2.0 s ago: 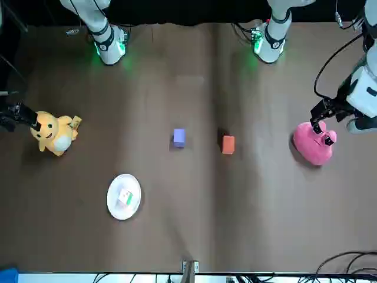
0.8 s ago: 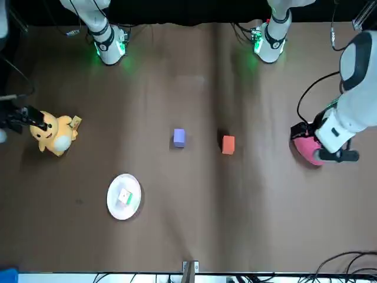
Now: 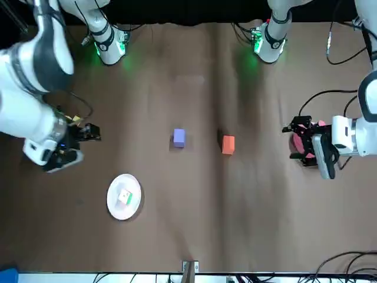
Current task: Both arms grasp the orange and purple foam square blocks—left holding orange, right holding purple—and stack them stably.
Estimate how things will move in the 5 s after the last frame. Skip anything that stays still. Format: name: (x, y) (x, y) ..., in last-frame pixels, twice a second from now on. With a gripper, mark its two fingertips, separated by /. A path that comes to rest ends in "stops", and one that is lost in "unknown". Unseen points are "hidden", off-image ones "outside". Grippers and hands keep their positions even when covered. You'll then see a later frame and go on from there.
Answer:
purple foam block: (179, 138) (179, 138) (179, 138) (179, 138) (179, 138) (179, 138) (179, 138) (180, 138) (180, 139) (182, 139) (187, 138)
orange foam block: (228, 144) (228, 144) (228, 144) (228, 144) (228, 144) (228, 144) (228, 144) (228, 144) (226, 147) (224, 147) (216, 145)
left gripper: (100, 140)/(98, 129) (121, 137)/(120, 125) (131, 134)/(133, 117) (142, 139)/(146, 121) (158, 144)/(162, 126) (173, 147)/(178, 130) (176, 151)/(181, 132) (176, 152)/(183, 133) (177, 151)/(183, 134) (177, 149)/(184, 135) (182, 149)/(190, 134)
right gripper: (282, 130)/(290, 157) (264, 132)/(263, 159) (246, 138)/(244, 164) (234, 140)/(232, 163) (231, 138)/(230, 161) (230, 134)/(229, 157) (229, 133)/(228, 155) (227, 134)/(227, 156) (226, 139)/(224, 155) (224, 140)/(221, 154) (215, 139)/(212, 153)

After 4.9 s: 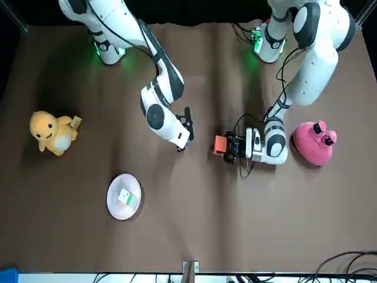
purple foam block: (184, 139) (193, 138) (197, 137) (197, 138) (197, 140) stops
orange foam block: (220, 145) (204, 145) (198, 146) stops
left gripper: (180, 150)/(187, 134) (188, 148)/(196, 133) (192, 147)/(200, 133) (191, 148)/(200, 134) (191, 151)/(200, 136) stops
right gripper: (220, 139)/(217, 153) (204, 139)/(201, 152) (198, 140)/(195, 153) stops

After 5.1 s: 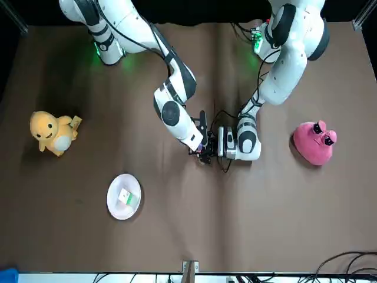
left gripper: (192, 153)/(200, 138) (192, 153)/(200, 138) (192, 153)/(200, 138) (192, 153)/(200, 138) (192, 153)/(200, 138) (192, 153)/(200, 137) (192, 153)/(201, 135) (192, 154)/(201, 135) (190, 159)/(197, 140) (169, 155)/(176, 136) (148, 151)/(154, 132)
right gripper: (197, 140)/(194, 154) (197, 137)/(194, 159) (197, 137)/(196, 160) (199, 138)/(198, 161) (201, 140)/(200, 163) (203, 142)/(202, 165) (205, 143)/(203, 165) (206, 143)/(204, 165) (207, 146)/(207, 167) (223, 146)/(225, 168) (239, 146)/(243, 168)

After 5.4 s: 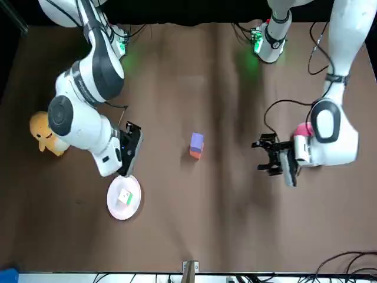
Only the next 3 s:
left gripper: (131, 147)/(137, 129) (93, 137)/(91, 122) (54, 123)/(49, 112) (35, 118)/(30, 107) (42, 121)/(39, 109) (46, 121)/(44, 109) (44, 120)/(42, 107)
right gripper: (252, 146)/(257, 168) (283, 138)/(295, 151) (304, 116)/(309, 125) (311, 112)/(316, 120) (310, 125)/(319, 133) (313, 127)/(318, 134) (314, 128)/(317, 135)

